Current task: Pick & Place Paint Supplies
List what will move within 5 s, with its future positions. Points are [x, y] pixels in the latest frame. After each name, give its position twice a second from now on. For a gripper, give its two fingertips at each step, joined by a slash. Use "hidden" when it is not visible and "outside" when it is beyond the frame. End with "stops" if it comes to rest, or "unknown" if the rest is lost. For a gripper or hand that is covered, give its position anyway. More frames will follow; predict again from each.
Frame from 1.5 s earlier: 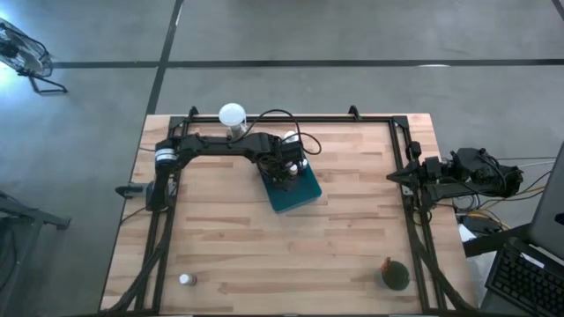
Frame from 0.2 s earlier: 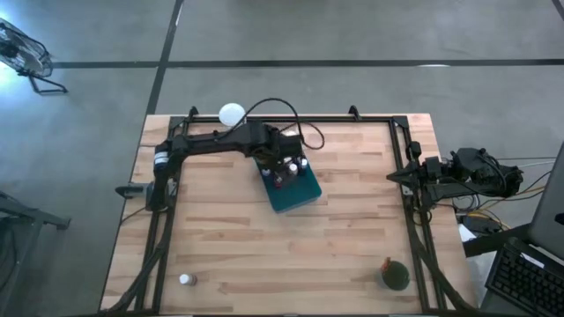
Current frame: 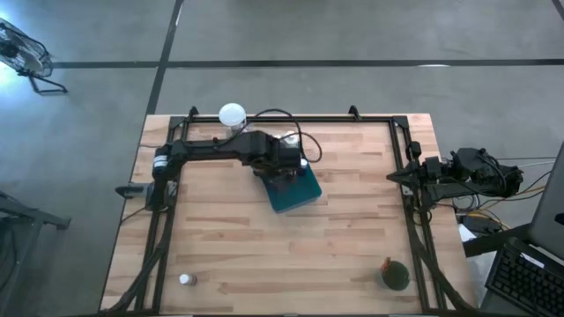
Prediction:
robot's left gripper: [263, 166]/[271, 176] [262, 169]/[269, 180] [263, 166]/[270, 177] [263, 166]/[270, 177] [264, 166]/[270, 177] [263, 166]/[270, 177] [260, 169]/[266, 180] [225, 191]/[234, 201] [205, 215]/[211, 226] [170, 241]/[174, 253] [171, 258]/[175, 271]

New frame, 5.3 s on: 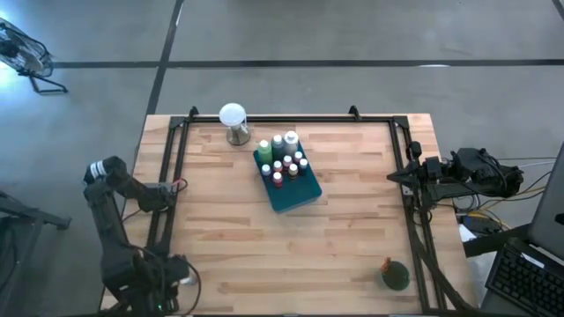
robot's left gripper: [174, 274]/[177, 287] [178, 279]/[179, 293] [185, 275]/[185, 288] [183, 274]/[183, 287] [185, 275]/[186, 288] [186, 274]/[187, 286] [186, 277]/[186, 286] [185, 272]/[186, 281] [206, 256]/[205, 265] [237, 232]/[236, 240] [261, 199]/[260, 207]

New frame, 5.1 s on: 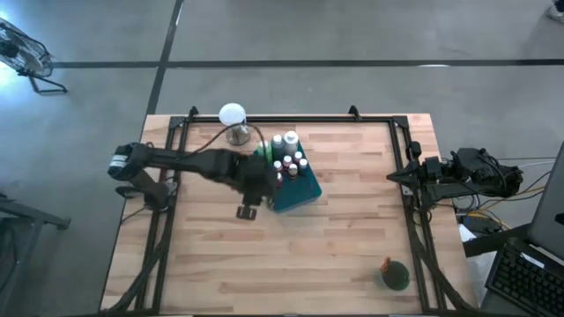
robot's left gripper: [263, 193]/[262, 201] [284, 184]/[282, 191] [286, 178]/[284, 185] [287, 182]/[285, 189] [285, 188]/[283, 194] stops

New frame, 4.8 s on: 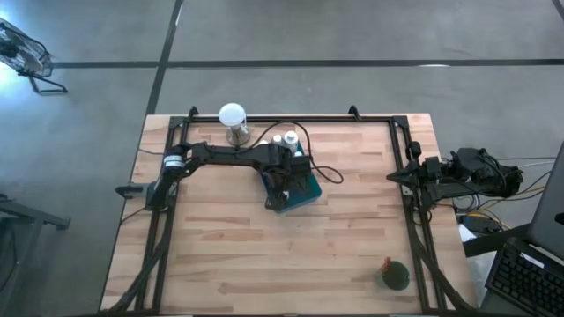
robot's left gripper: [284, 187]/[281, 199] [289, 182]/[286, 195] [290, 167]/[288, 178] [260, 158]/[260, 166] [240, 158]/[241, 165] [239, 155]/[241, 161] [239, 161]/[241, 167] stops
robot's right gripper: [386, 178]/[386, 178] [386, 178]/[386, 178] [386, 178]/[386, 178] [386, 178]/[386, 178] [386, 178]/[386, 178] [386, 177]/[386, 177] [394, 175]/[394, 175] [384, 180]/[384, 180] [378, 183]/[377, 183] stops

